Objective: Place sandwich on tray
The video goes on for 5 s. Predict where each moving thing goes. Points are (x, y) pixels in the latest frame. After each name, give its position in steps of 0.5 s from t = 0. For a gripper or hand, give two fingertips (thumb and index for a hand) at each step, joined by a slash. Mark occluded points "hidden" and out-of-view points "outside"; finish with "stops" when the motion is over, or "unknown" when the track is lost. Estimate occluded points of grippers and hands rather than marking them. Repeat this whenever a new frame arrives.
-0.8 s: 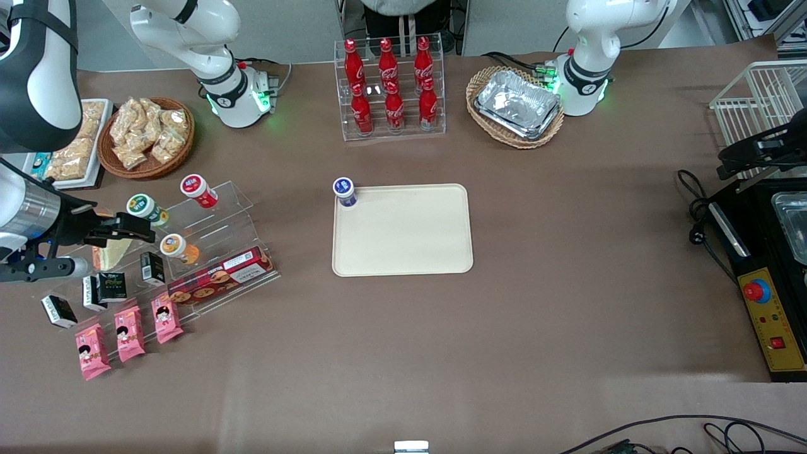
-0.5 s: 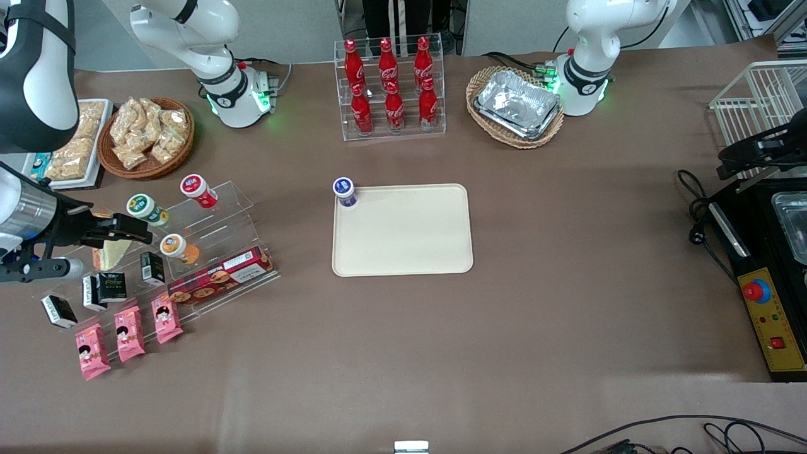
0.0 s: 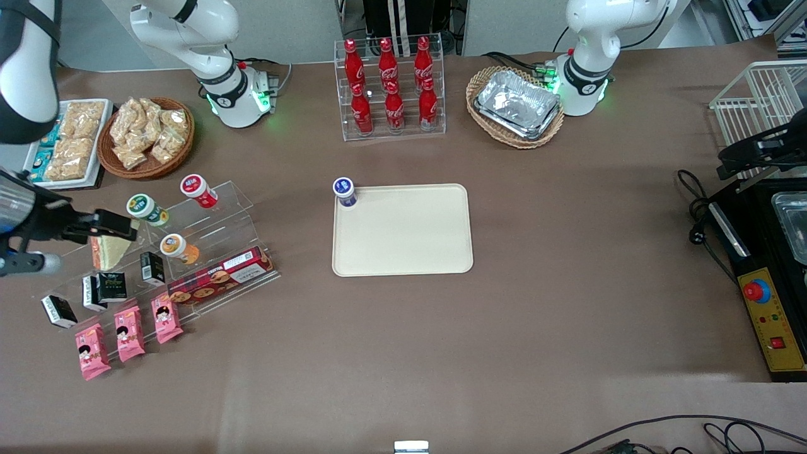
human hand on the right: outside outside outside outside (415, 11)/(417, 19) (429, 13)/(431, 22) (440, 8)/(443, 15) (445, 10)/(447, 18) (448, 24)/(455, 31) outside outside
gripper: (91, 239)/(135, 236) (57, 216)/(101, 217) (28, 210)/(70, 216) (49, 210)/(86, 218) (73, 216)/(106, 225) (84, 223)/(115, 232) (88, 228)/(119, 237) (94, 230)/(122, 237) (100, 233)/(114, 235) (70, 232)/(86, 232) (82, 237)/(100, 234)

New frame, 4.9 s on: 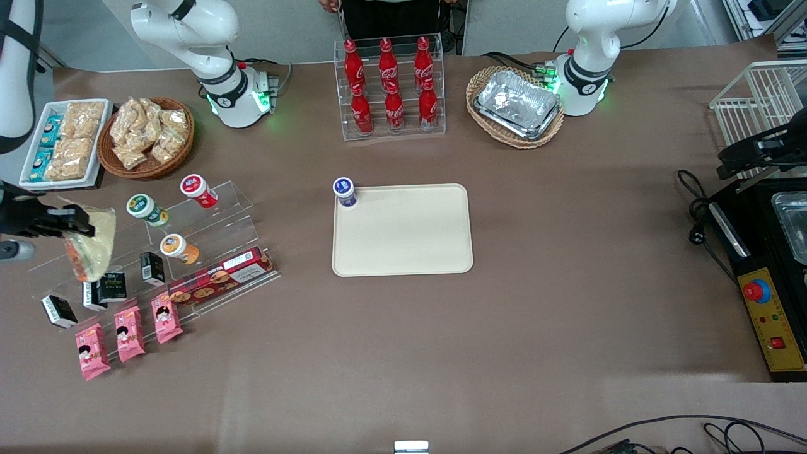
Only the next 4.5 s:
wrapped triangular sandwich: (91, 242) (163, 245) (235, 247) (294, 248) (336, 247) (378, 246) (396, 249) (403, 252) stops
human hand on the left: (338, 6)/(333, 11) (343, 5)/(337, 10) (348, 4)/(342, 8) (350, 6)/(344, 10) (348, 10)/(343, 15) (346, 14)/(342, 21) (347, 16)/(343, 23) (349, 16)/(344, 24) (352, 20)/(348, 29) (353, 21)/(348, 30)
gripper: (76, 235)/(94, 233) (144, 237)/(161, 229) (216, 236)/(230, 222) (285, 239)/(295, 223) (351, 234)/(356, 218) (380, 246)/(383, 231) (390, 254)/(391, 240) (397, 256)/(400, 239) (397, 265)/(403, 234) (365, 282)/(379, 248)

